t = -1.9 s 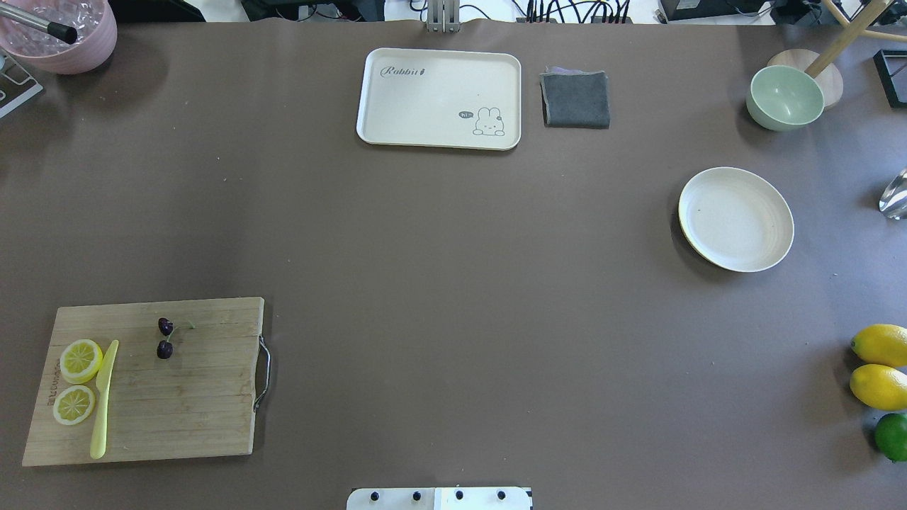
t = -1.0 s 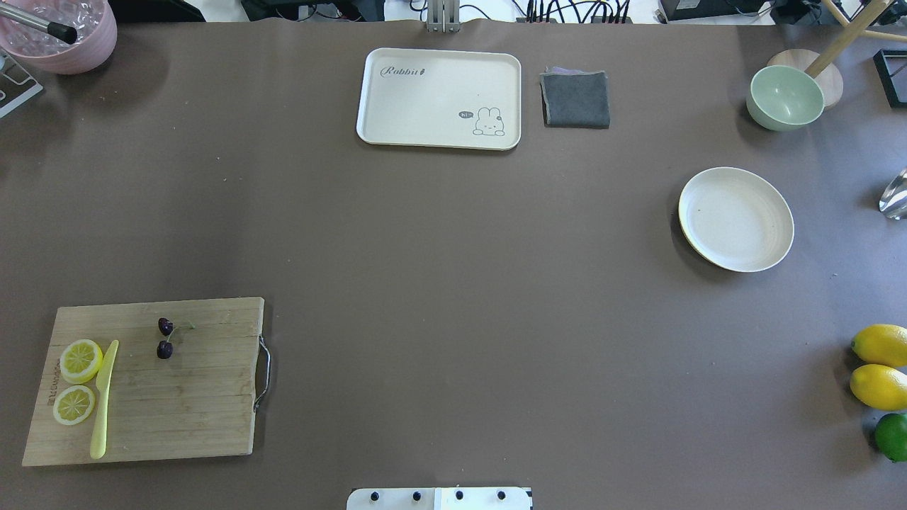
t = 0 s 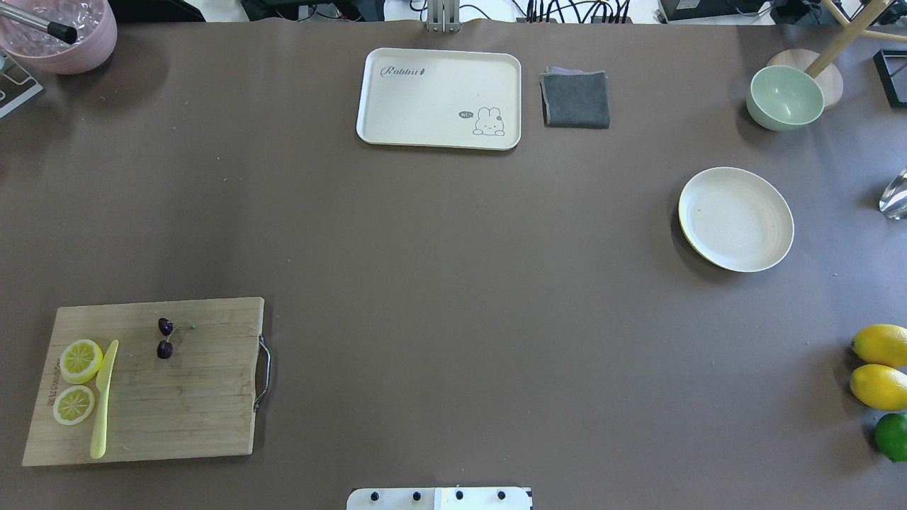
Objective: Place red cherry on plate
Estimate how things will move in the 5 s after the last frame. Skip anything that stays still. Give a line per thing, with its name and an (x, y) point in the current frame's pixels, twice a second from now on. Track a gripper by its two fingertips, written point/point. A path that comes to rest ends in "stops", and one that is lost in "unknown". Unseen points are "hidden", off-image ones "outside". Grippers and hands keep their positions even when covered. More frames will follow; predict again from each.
round white plate: (735, 220) (735, 220) (735, 220) (735, 220) (735, 220) (735, 220) (735, 220) (735, 220) (735, 220) (733, 216) (720, 199)
robot's right gripper: outside outside outside outside outside outside (856, 170)/(906, 173) (788, 188)/(836, 190) (775, 211)/(820, 211) (768, 215)/(789, 214) (754, 205)/(761, 204)

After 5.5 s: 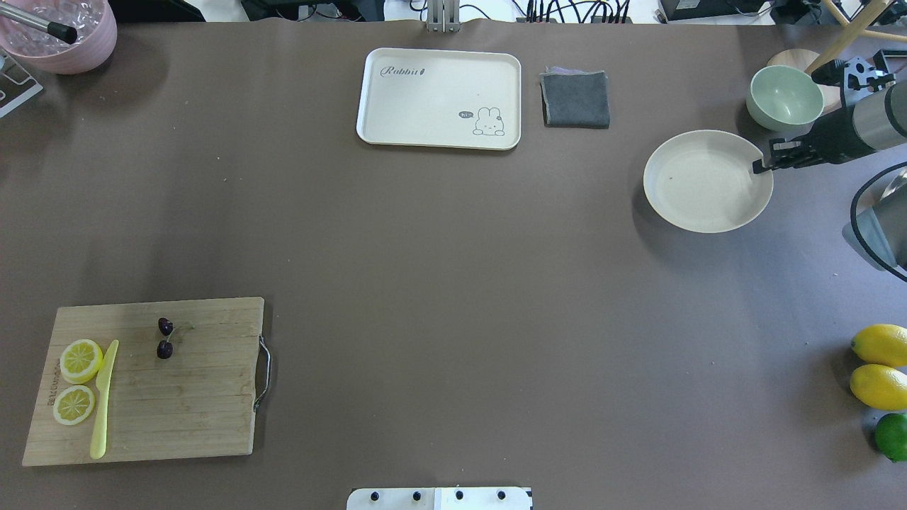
round white plate: (707, 181) (609, 170) (514, 162) (441, 207) (419, 238) (419, 248) stops
robot's left gripper: outside outside outside outside outside outside outside (54, 176)/(105, 160) (120, 266)/(176, 250) (142, 303)/(197, 289) (155, 316)/(195, 307)
robot's right gripper: (755, 169)/(758, 169) (711, 136)/(714, 136) (562, 158)/(564, 159) (480, 202)/(483, 203) (468, 237)/(471, 238) (473, 240)/(489, 243) (481, 205)/(525, 216) (518, 154)/(562, 169) (542, 130)/(585, 146) stops

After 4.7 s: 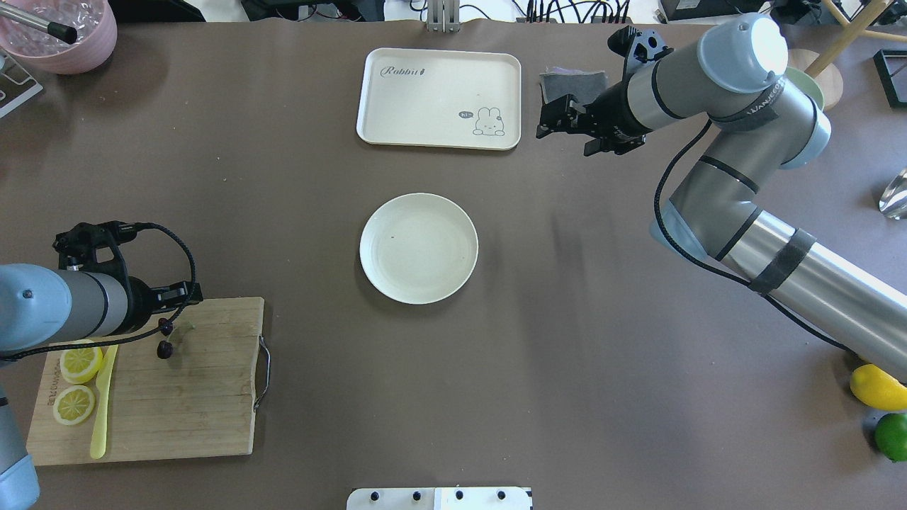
pair of dark red cherries: (166, 339) (166, 339) (166, 338) (166, 335) (165, 327) (195, 281) (281, 237) hidden hidden hidden (425, 254)
robot's left gripper: (147, 309)/(197, 296) (154, 321)/(194, 312) (148, 328)/(186, 320) (163, 332)/(181, 328) (164, 320)/(167, 319) (179, 275)/(182, 275) (305, 225)/(308, 225) (402, 254)/(405, 253) (427, 262)/(430, 261) (402, 238)/(431, 229) (318, 172)/(373, 163)
robot's right gripper: (540, 134)/(583, 150) (539, 134)/(583, 150) (539, 135)/(583, 151) (542, 137)/(586, 152) (542, 136)/(586, 152) (545, 137)/(589, 153) (547, 138)/(590, 154) (547, 139)/(590, 155) (547, 140)/(590, 156) (546, 140)/(590, 155) (571, 127)/(615, 144)

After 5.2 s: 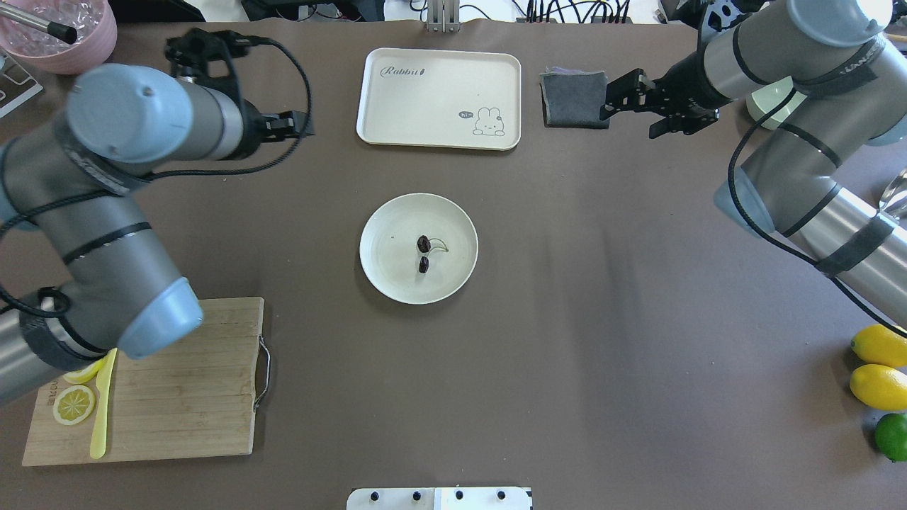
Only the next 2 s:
robot's left gripper: (242, 138)/(300, 130) (115, 126)/(175, 117) outside outside outside
robot's right gripper: (604, 116)/(650, 132) (702, 113)/(750, 122) (806, 126)/(856, 124) outside outside

